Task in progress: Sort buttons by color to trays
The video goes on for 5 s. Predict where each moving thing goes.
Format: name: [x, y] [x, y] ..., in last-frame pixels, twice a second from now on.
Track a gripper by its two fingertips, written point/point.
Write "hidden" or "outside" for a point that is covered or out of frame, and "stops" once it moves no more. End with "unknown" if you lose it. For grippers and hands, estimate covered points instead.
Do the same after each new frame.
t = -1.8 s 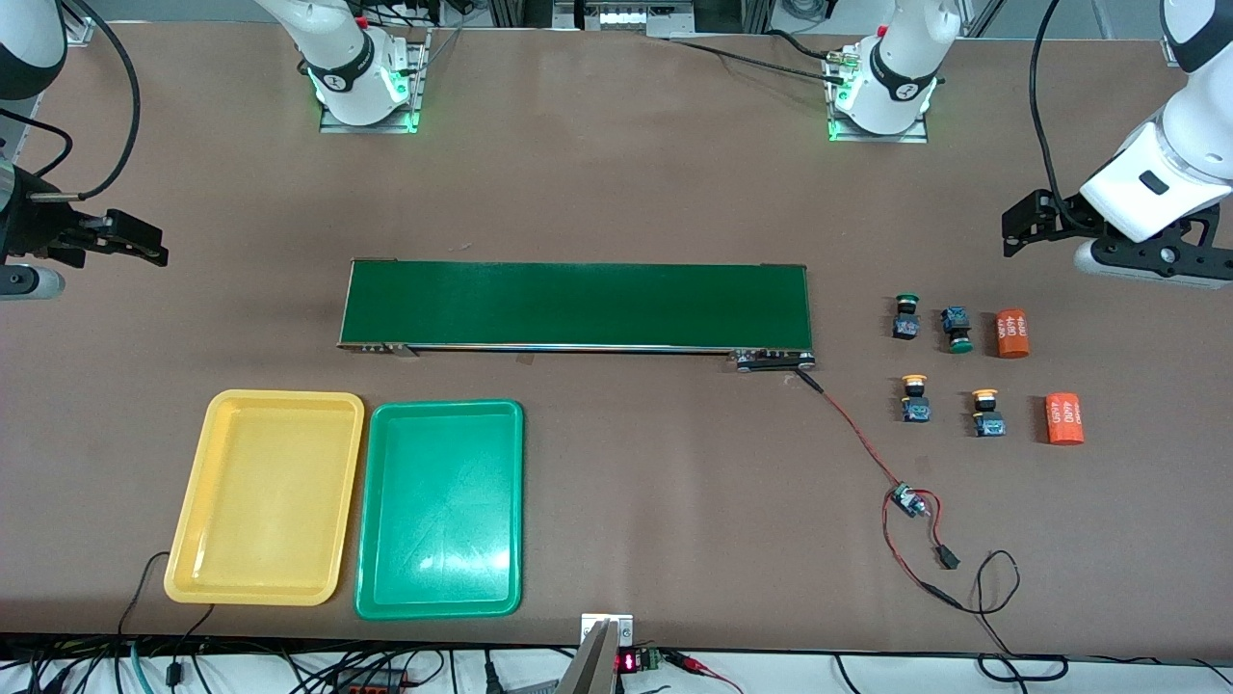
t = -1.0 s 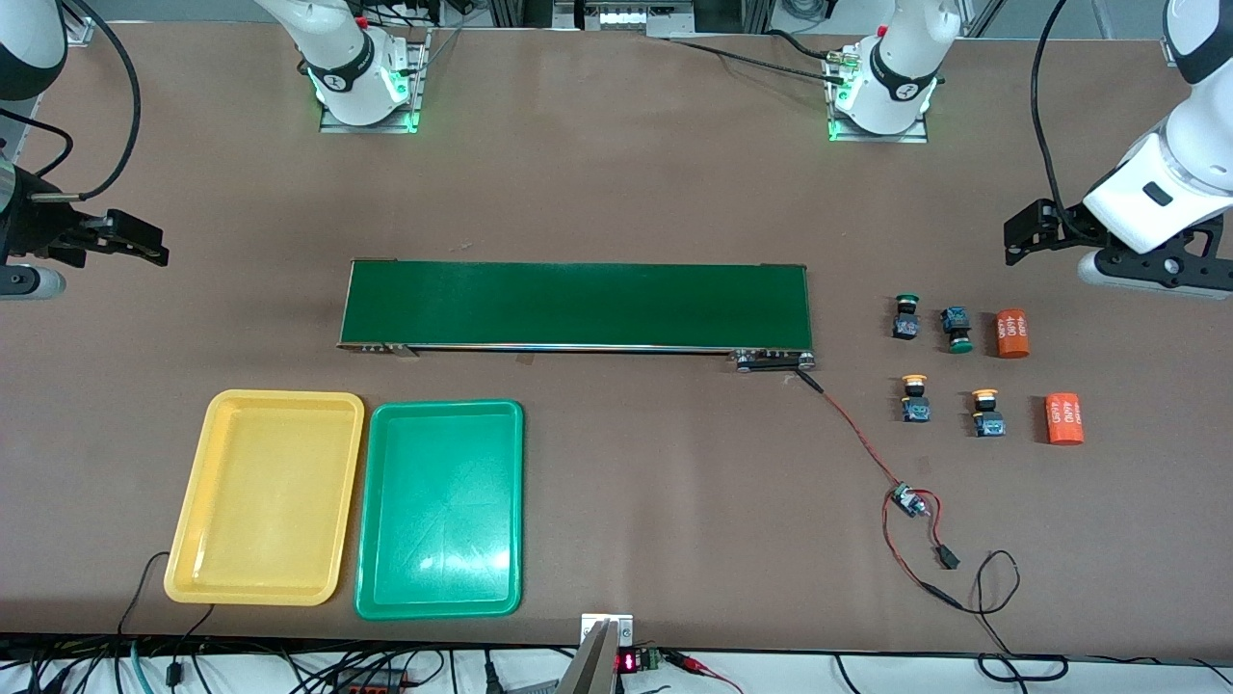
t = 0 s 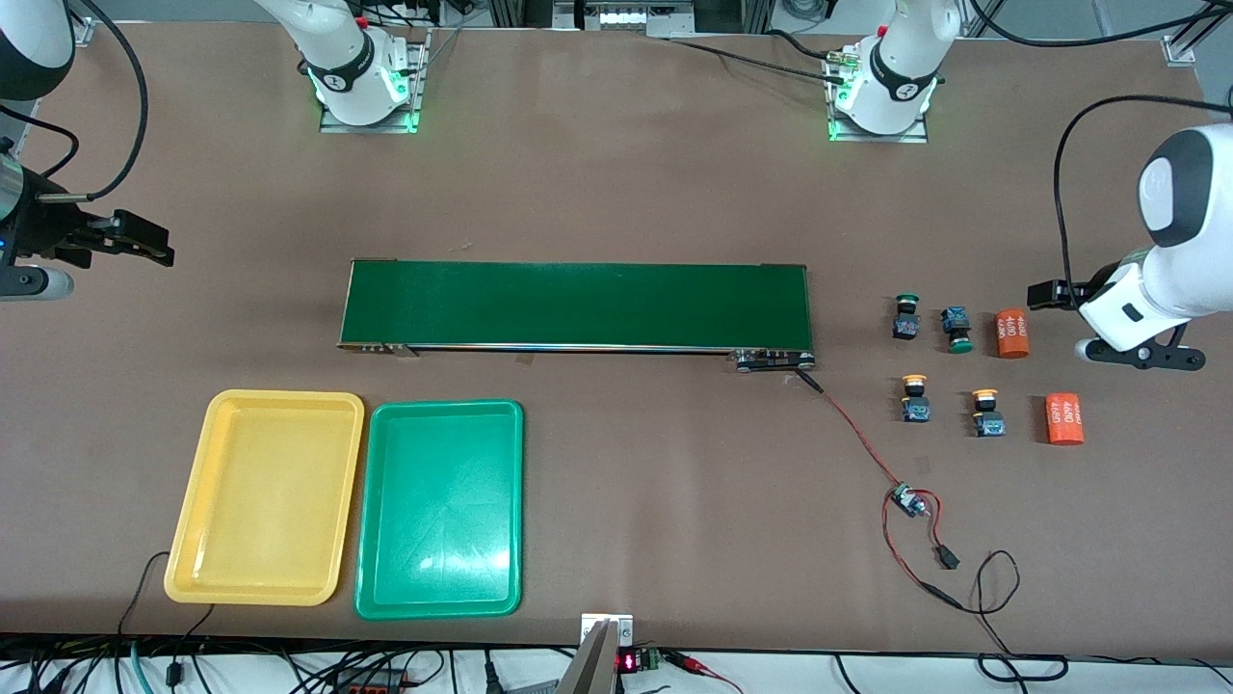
orange cylinder: [1011, 334] [1011, 334] [1011, 334] [1015, 323] hidden hidden [746, 301] [743, 302] [738, 301] [730, 301] [719, 301]
robot's left gripper: [1034, 304]/[1100, 309] [1010, 334]/[1066, 342] [1001, 340]/[1048, 348] [999, 330]/[1024, 336] [972, 305]/[1000, 319] [822, 284]/[839, 307] [753, 284]/[758, 311] [748, 288]/[752, 324] [767, 281]/[785, 331] [828, 310]/[883, 337] [899, 371]/[956, 380]

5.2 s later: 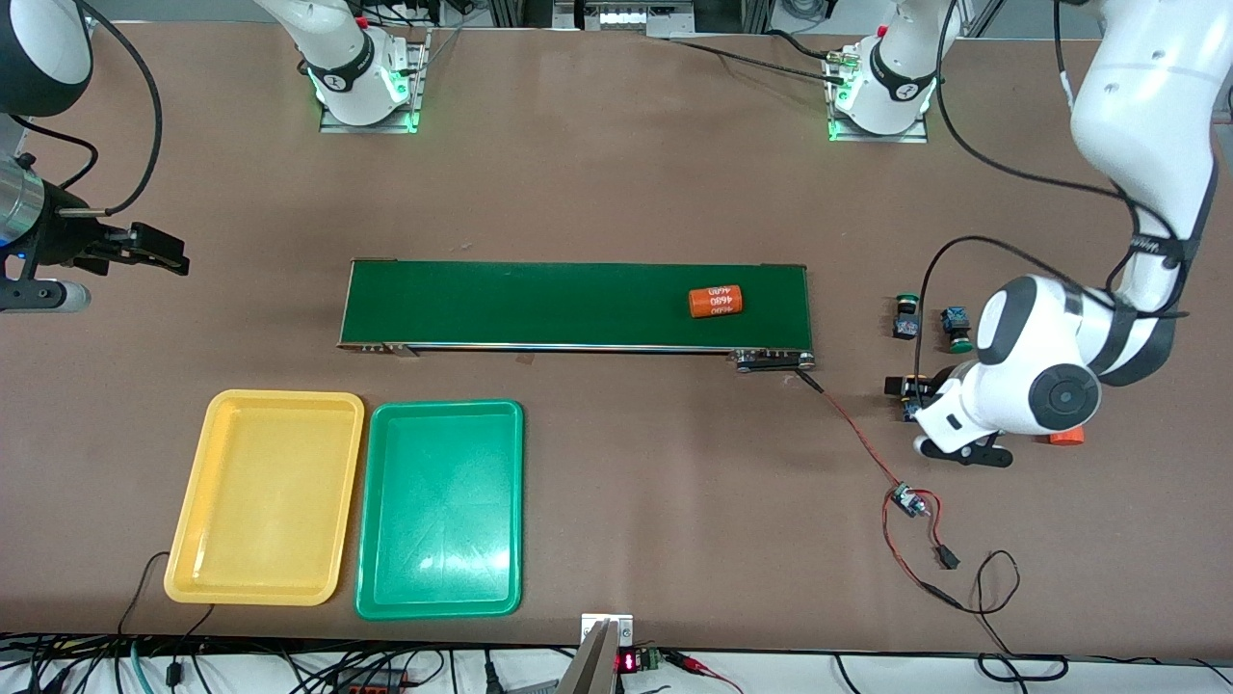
orange cylinder: [715, 301] [705, 301] [695, 301] [684, 301] [675, 301] [665, 301] [653, 301] [641, 301] [630, 301] [617, 301] [605, 301]
yellow push button: [915, 399] [915, 399] [915, 399] [884, 384] hidden hidden [730, 287] [723, 287] [711, 287] [699, 287] [686, 287]
robot's left gripper: [894, 387]/[948, 394] [891, 402]/[941, 409] [898, 402]/[928, 406] [855, 382]/[878, 385] [765, 319]/[788, 321] [727, 288]/[749, 289] [731, 311]/[785, 308] [858, 376]/[919, 363] [951, 423]/[1011, 421] [964, 420]/[1019, 420] [966, 412]/[995, 412]
robot's right gripper: [109, 268]/[183, 268] [110, 268]/[183, 268] [111, 268]/[184, 268] [113, 268]/[187, 268] [114, 268]/[187, 268] [115, 268]/[188, 268] [115, 268]/[188, 267] [115, 267]/[188, 267] [143, 253]/[212, 252] [224, 219]/[288, 219] [324, 210]/[387, 212]

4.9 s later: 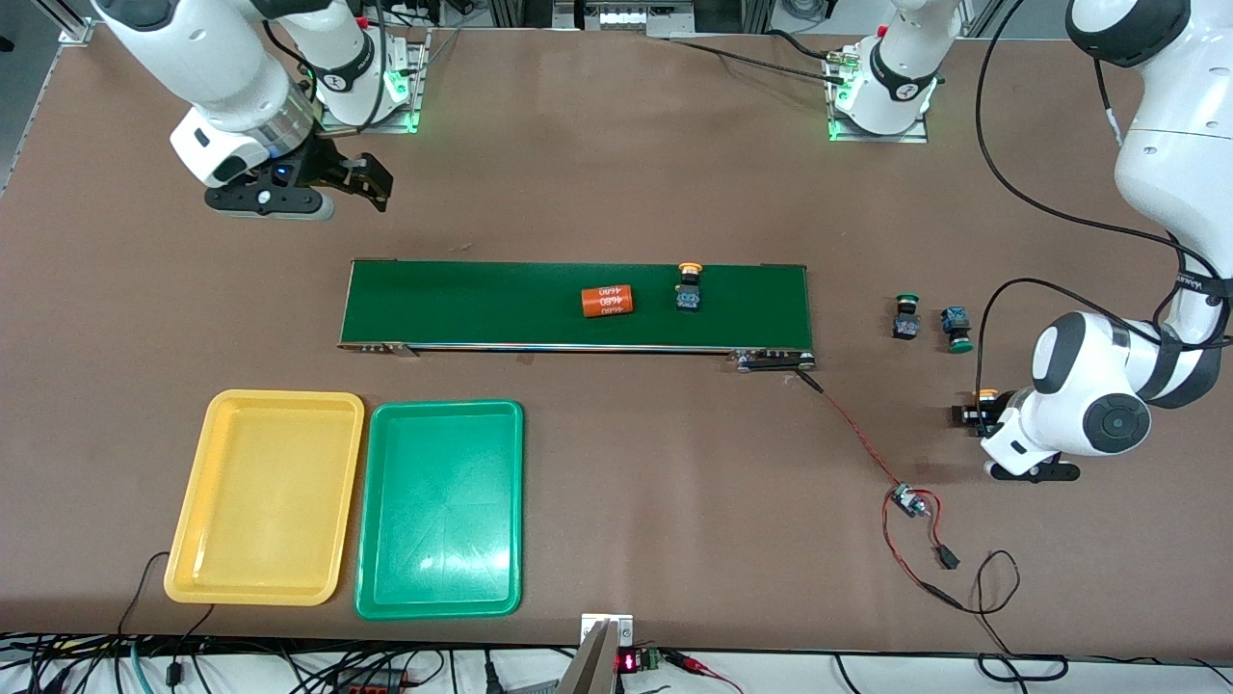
orange cylinder: [607, 301] [595, 301] [582, 301] [570, 301] [559, 301] [547, 301] [537, 301] [528, 301] [516, 301] [505, 301] [495, 301]
yellow push button: [688, 287] [676, 287] [665, 287] [653, 287] [641, 287] [630, 287] [620, 287] [610, 287] [601, 287] [592, 287] [583, 287]
yellow push button: [988, 413] [973, 406] [863, 339] [824, 326] [784, 312] [745, 299] [736, 299] [724, 299] [714, 299] [704, 298] [693, 297]
robot's left gripper: [962, 412]/[1000, 412] [954, 407]/[977, 408] [841, 336]/[865, 339] [752, 302]/[774, 302] [740, 296]/[772, 295] [765, 320]/[818, 314] [862, 365]/[923, 365] [974, 390]/[1034, 403] [1059, 405]/[1124, 421] [1043, 411]/[1102, 425] [1043, 425]/[1081, 434]
robot's right gripper: [315, 204]/[379, 207] [348, 223]/[409, 224] [345, 244]/[404, 247] [405, 248]/[460, 256] [449, 261]/[505, 264] [453, 269]/[509, 272] [467, 273]/[522, 277] [521, 275]/[576, 276] [543, 282]/[597, 285] [542, 289]/[594, 294] [542, 290]/[592, 297]

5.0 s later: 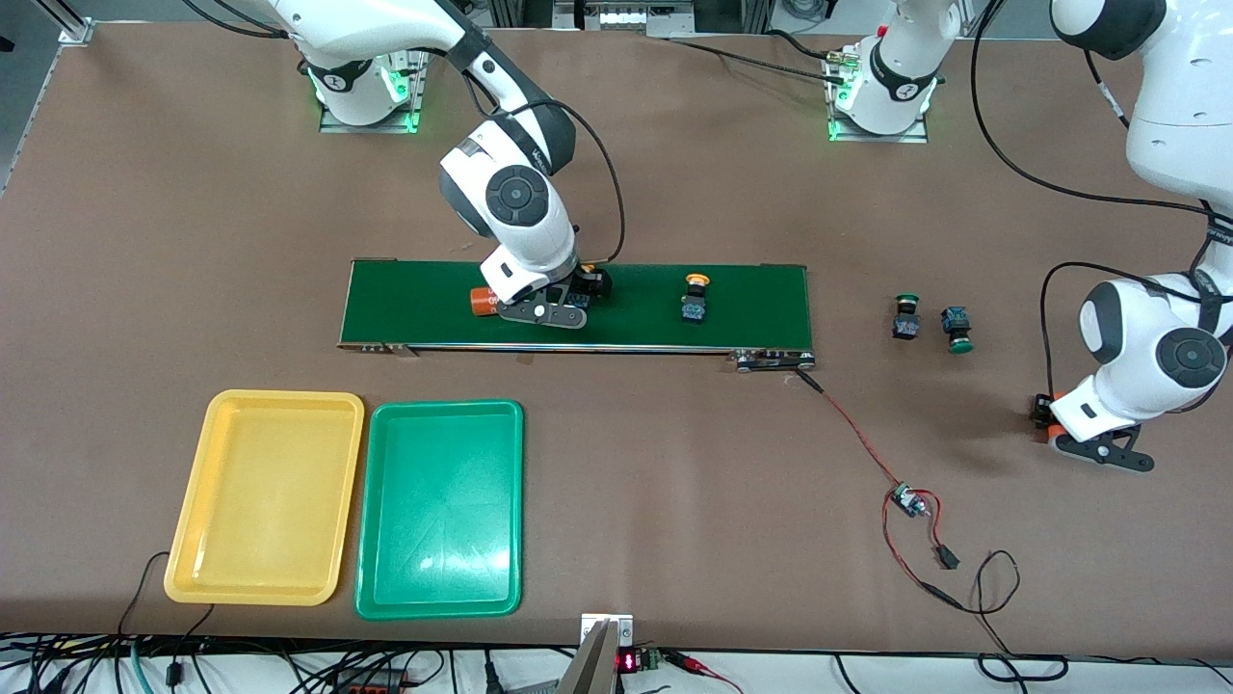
orange cylinder: [495, 301] [485, 300] [475, 299] [464, 299] [454, 299] [444, 299] [434, 299] [424, 299] [412, 299] [400, 299] [387, 299]
orange cylinder: [1063, 418] [999, 389] [934, 359] [839, 336] [769, 320] hidden hidden [725, 303] [715, 303] [703, 303] [692, 303]
yellow push button: [584, 287] [576, 288] [568, 289] hidden hidden [229, 434] [246, 455] [260, 472] stops
yellow push button: [694, 297] [684, 297] [674, 297] [663, 297] [652, 297] [642, 297] [631, 297] [621, 297] [611, 297] [599, 297] [587, 297]
robot's left gripper: [1041, 424]/[1081, 434] [1036, 410]/[1066, 418] [920, 358]/[945, 374] [830, 329]/[844, 355] [760, 304]/[765, 332] [742, 289]/[745, 322] [773, 298]/[788, 351] [843, 320]/[887, 359] [914, 346]/[975, 368] [935, 307]/[995, 317] [907, 293]/[962, 298]
robot's right gripper: [542, 290]/[593, 297] [544, 291]/[590, 297] [556, 297]/[578, 300] [491, 331]/[516, 334] [301, 400]/[328, 400] [230, 456]/[255, 456] [249, 476]/[273, 475] [235, 481]/[276, 478] [258, 419]/[314, 418] [394, 324]/[450, 331] [487, 282]/[541, 286]

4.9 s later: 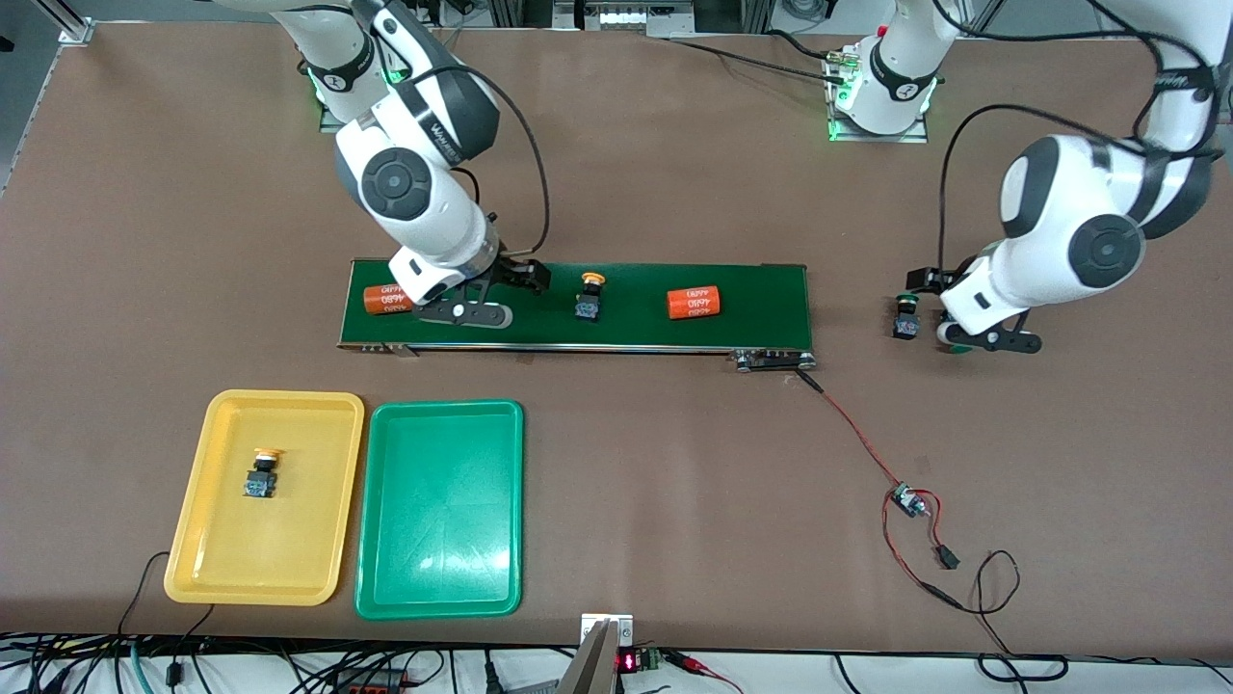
orange cylinder: [389, 299] [379, 298] [368, 297] [356, 298] [342, 301] [302, 324] [294, 329] [289, 332] hidden hidden [285, 334]
orange cylinder: [694, 303] [682, 303] [670, 303] [658, 302] [646, 301] [634, 301] [623, 301] [612, 301] [602, 301] [591, 301] [580, 301]
yellow push button: [589, 297] [578, 297] [567, 297] [555, 296] hidden hidden hidden hidden hidden [312, 474] [312, 474]
green push button: [906, 316] [906, 316] [906, 316] [906, 316] [900, 317] [840, 308] hidden hidden [725, 297] [714, 297] [705, 297]
robot's left gripper: [916, 288]/[972, 295] [882, 309]/[933, 314] [868, 324]/[916, 330] [880, 325]/[927, 331] [893, 329]/[914, 332] [827, 324]/[850, 328] [741, 311]/[763, 311] [733, 315]/[784, 313] [835, 352]/[894, 344] [921, 357]/[977, 351] [926, 336]/[976, 332]
robot's right gripper: [480, 285]/[534, 290] [518, 275]/[570, 282] [521, 282]/[571, 291] [527, 285]/[575, 293] [537, 295]/[555, 298] [472, 327]/[491, 331] [340, 389]/[361, 390] [311, 439]/[331, 438] [293, 461]/[312, 460] [286, 465]/[324, 463] [295, 444]/[351, 445]

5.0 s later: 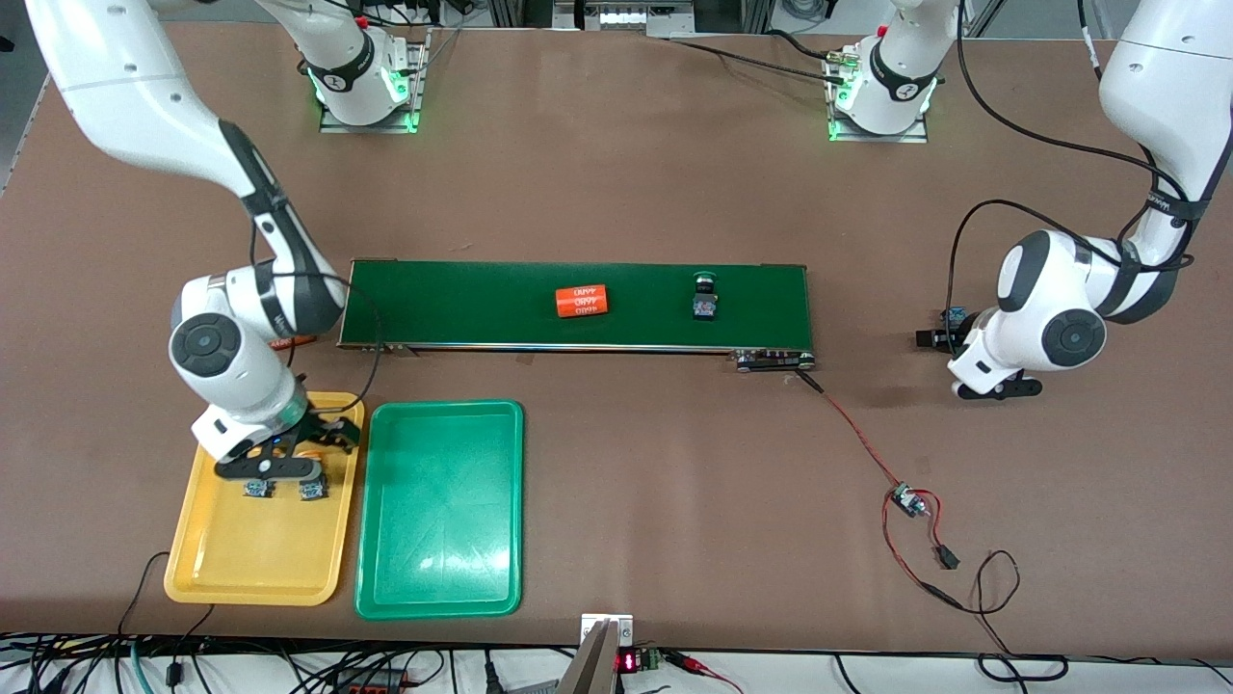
orange cylinder: [580, 301] [569, 301] [558, 301] [546, 301] [535, 301] [524, 301] [513, 301] [501, 301] [495, 301] hidden [462, 299]
green push button: [705, 297] [694, 297] [683, 297] [671, 297] [660, 297] [648, 297] [636, 297] [624, 297] [611, 297] [599, 296] [586, 295]
green push button: [958, 330] [942, 336] [926, 342] hidden hidden hidden hidden [724, 297] [711, 297] [699, 297] [686, 297]
robot's left gripper: [926, 336]/[976, 332] [932, 329]/[959, 328] [927, 336]/[949, 337] [827, 323]/[850, 327] [741, 290]/[762, 291] [734, 300]/[779, 301] [757, 312]/[817, 310] [842, 341]/[909, 338] [956, 326]/[1028, 330] [1046, 288]/[1123, 285] [1038, 269]/[1117, 273]
robot's right gripper: [293, 447]/[349, 447] [357, 366]/[413, 371] [435, 320]/[490, 331] [490, 292]/[544, 303] [485, 298]/[539, 309] [477, 305]/[531, 316] [482, 301]/[536, 312] [496, 294]/[549, 305] [491, 297]/[544, 307] [515, 278]/[566, 282] [525, 265]/[575, 270]

